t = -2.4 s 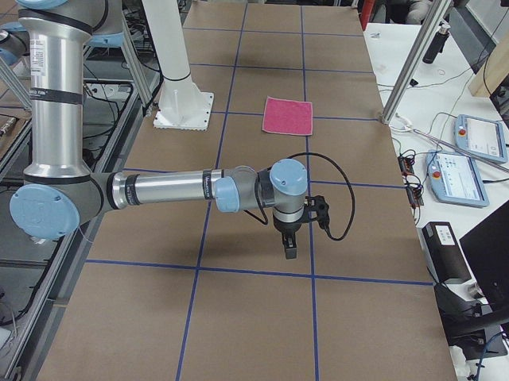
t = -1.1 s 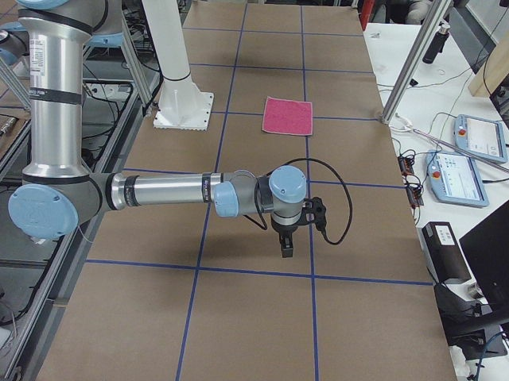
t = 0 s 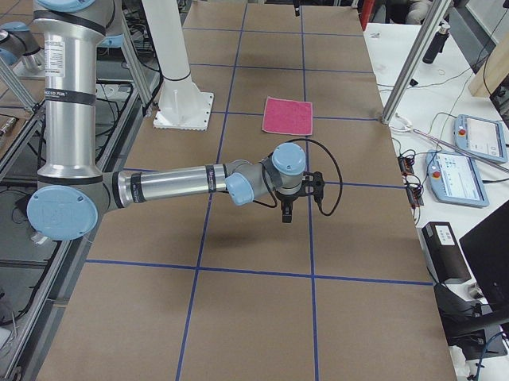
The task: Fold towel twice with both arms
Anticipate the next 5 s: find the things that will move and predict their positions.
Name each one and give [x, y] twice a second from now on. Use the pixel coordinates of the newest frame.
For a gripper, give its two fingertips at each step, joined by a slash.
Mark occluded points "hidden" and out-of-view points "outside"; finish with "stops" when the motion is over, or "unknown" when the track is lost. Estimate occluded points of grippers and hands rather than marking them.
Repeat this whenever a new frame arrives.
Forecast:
robot's left gripper: [297, 10]/[297, 14] [296, 5]/[294, 7] [296, 2]/[294, 4] [296, 4]/[294, 6] [290, 22]/[290, 24] [281, 44]/[284, 47] [276, 56]/[280, 61] [274, 60]/[278, 64] stops
robot's right gripper: [287, 193]/[287, 217] [287, 191]/[287, 215] [289, 186]/[289, 210] [295, 163]/[293, 185] [292, 137]/[288, 156] [280, 125]/[274, 141] [269, 119]/[262, 134] [268, 118]/[257, 131] [268, 120]/[258, 130] [268, 122]/[259, 131] [266, 125]/[261, 131]

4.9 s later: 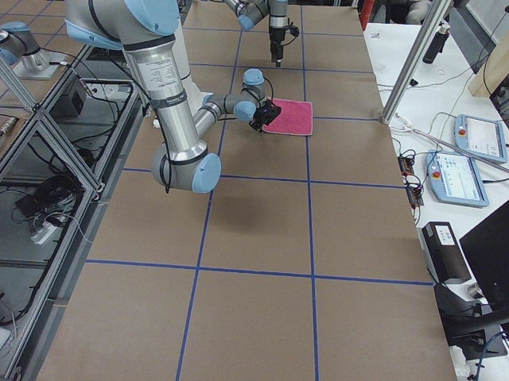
robot's left gripper: [274, 60]/[278, 65] [274, 61]/[278, 65] [272, 67]/[278, 71] [261, 83]/[267, 89] [261, 91]/[267, 96] [262, 93]/[266, 97] [263, 94]/[266, 98] [263, 95]/[266, 98] [264, 96]/[265, 98] [266, 97]/[266, 97] [265, 94]/[265, 94]

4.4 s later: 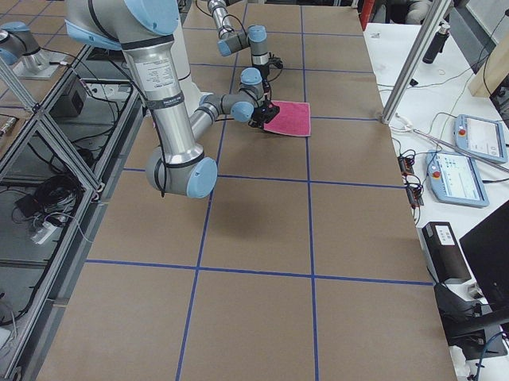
pink and grey towel: [286, 117] [285, 117] [281, 115] [276, 113] [274, 113] [274, 113] [274, 113] [275, 114] stops
robot's left gripper: [266, 97]/[266, 97] [266, 94]/[266, 94] [259, 92]/[259, 92] [252, 88]/[252, 88] [250, 89]/[250, 89] [249, 89]/[249, 89] [258, 88]/[258, 88] [270, 91]/[270, 91] [277, 91]/[277, 91] [281, 93]/[281, 93] [283, 94]/[283, 94]
robot's right gripper: [262, 127]/[262, 127] [262, 126]/[262, 126] [261, 124]/[261, 124] [254, 122]/[254, 122] [246, 120]/[246, 120] [244, 118]/[244, 118] [256, 118]/[256, 118] [269, 121]/[269, 121] [276, 121]/[276, 121] stops

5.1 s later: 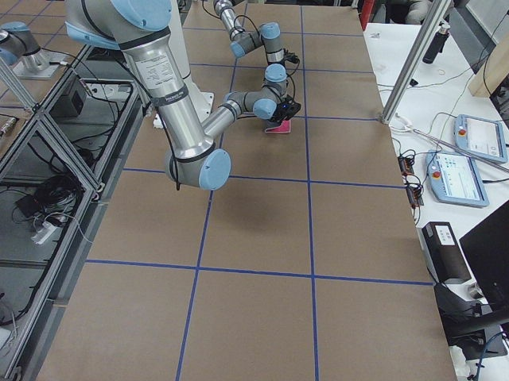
pink and grey towel: [278, 115] [278, 116] [278, 116] [278, 116] [278, 116] [278, 116] [278, 116] [278, 116] [275, 115] [267, 114] [260, 113]
robot's left gripper: [284, 94]/[284, 94] [285, 93]/[285, 93] [285, 93]/[285, 93] [286, 89]/[291, 92] [283, 85]/[291, 90] stops
robot's right gripper: [280, 122]/[280, 122] [282, 122]/[282, 122] [288, 119]/[281, 125] [294, 114]/[281, 125] [294, 113]/[280, 124] [283, 118]/[271, 128] [278, 123]/[267, 130] [274, 125]/[265, 131] [268, 126]/[268, 127] [256, 118]/[256, 118] [240, 107]/[239, 107]

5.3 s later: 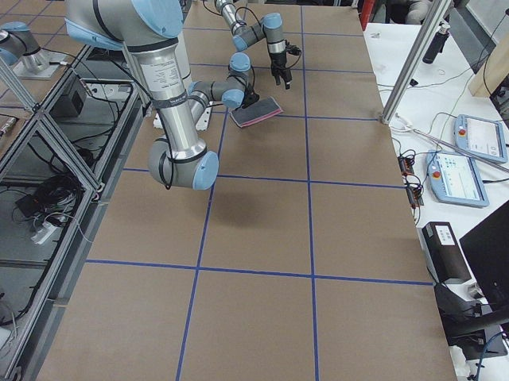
robot's left gripper: [280, 83]/[288, 87] [276, 86]/[283, 90] [271, 90]/[276, 93] [261, 93]/[265, 96] [262, 95]/[265, 97] [262, 95]/[264, 98] [263, 95]/[266, 98] stops
robot's right gripper: [242, 104]/[237, 106] [265, 101]/[251, 110] [272, 101]/[256, 111] [277, 104]/[262, 114] stops

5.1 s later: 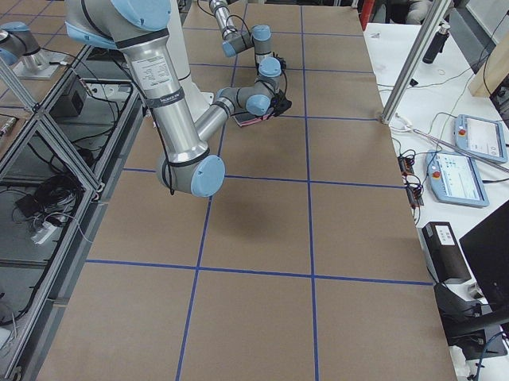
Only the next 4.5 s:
pink and grey towel: [258, 111] [266, 110] [273, 109] [279, 110] [284, 111] stops
robot's left gripper: [267, 97]/[267, 97] [278, 97]/[278, 97] [292, 99]/[292, 99] [301, 98]/[303, 99] [290, 84]/[296, 87] [275, 86]/[281, 88] [265, 94]/[269, 96] [263, 96]/[267, 98] [261, 97]/[265, 99] [260, 98]/[263, 100]
robot's right gripper: [277, 108]/[262, 118] [277, 108]/[262, 118] [279, 110]/[263, 120] [279, 110]/[264, 120] [288, 113]/[272, 124] [295, 123]/[280, 135] stops

